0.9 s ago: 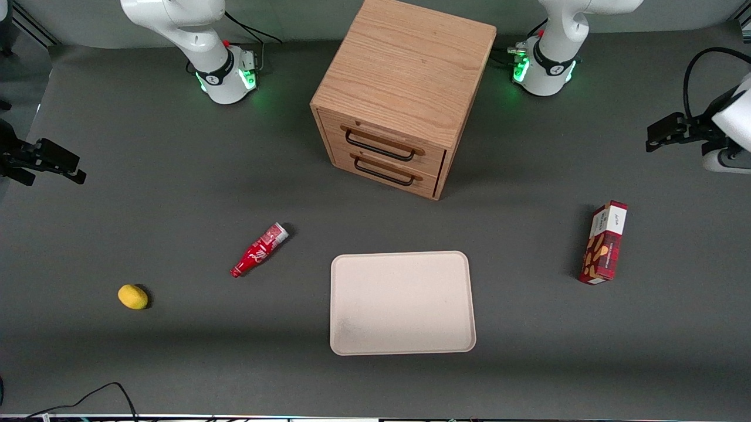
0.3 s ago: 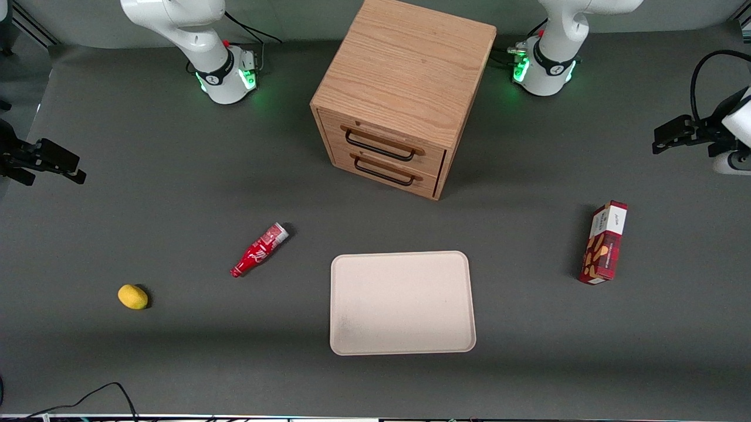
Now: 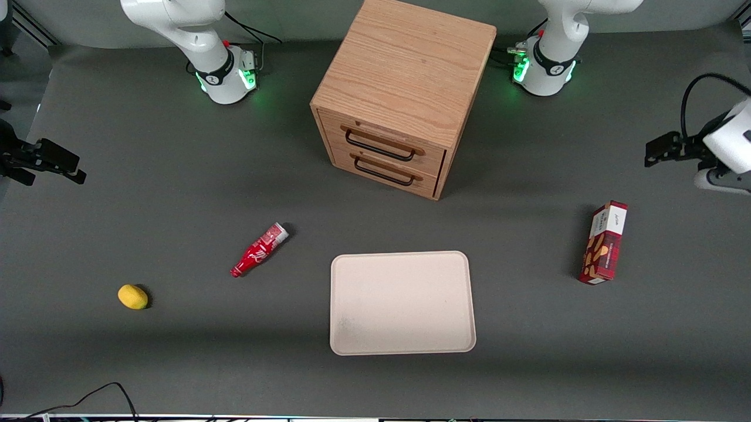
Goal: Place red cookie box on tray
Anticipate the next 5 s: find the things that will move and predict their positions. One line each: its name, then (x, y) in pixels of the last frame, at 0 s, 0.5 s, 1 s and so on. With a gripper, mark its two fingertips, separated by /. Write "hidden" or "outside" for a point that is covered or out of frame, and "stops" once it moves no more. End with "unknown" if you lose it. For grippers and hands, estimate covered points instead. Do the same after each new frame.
red cookie box: (603, 243) (603, 243) (603, 243) (603, 243) (603, 243) (603, 243) (604, 244) (617, 236) (666, 201) (651, 194) (587, 222)
gripper: (648, 163)/(697, 169) (638, 194)/(680, 205) (626, 215)/(663, 227) (602, 233)/(635, 245) (592, 237)/(625, 248) (595, 239)/(619, 247) (600, 242)/(612, 246) (609, 236)/(621, 240) (657, 202)/(673, 208) (647, 191)/(664, 197) (538, 229)/(555, 231)

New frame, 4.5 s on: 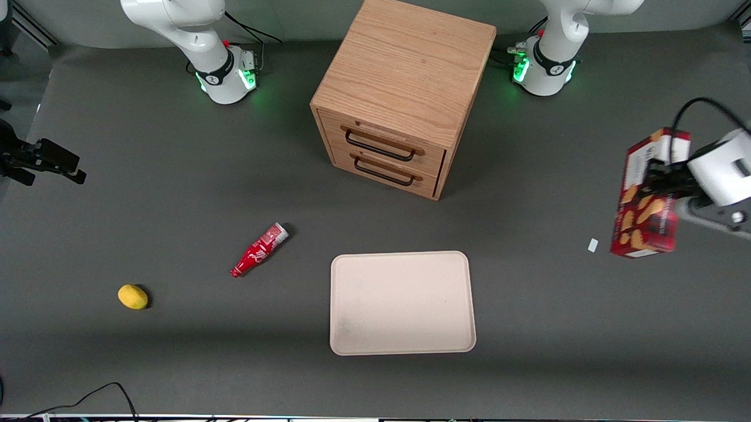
red cookie box: (650, 193) (582, 224) (515, 254) (458, 280) (455, 288) (452, 294) stops
gripper: (640, 193)/(658, 199) (531, 232)/(548, 235) (477, 263)/(493, 264) (448, 282)/(462, 282) (444, 294)/(457, 294) (446, 295)/(458, 295) (441, 296)/(462, 297) (434, 296)/(469, 297) (443, 287)/(478, 287) (508, 268)/(553, 271) (591, 242)/(639, 246)

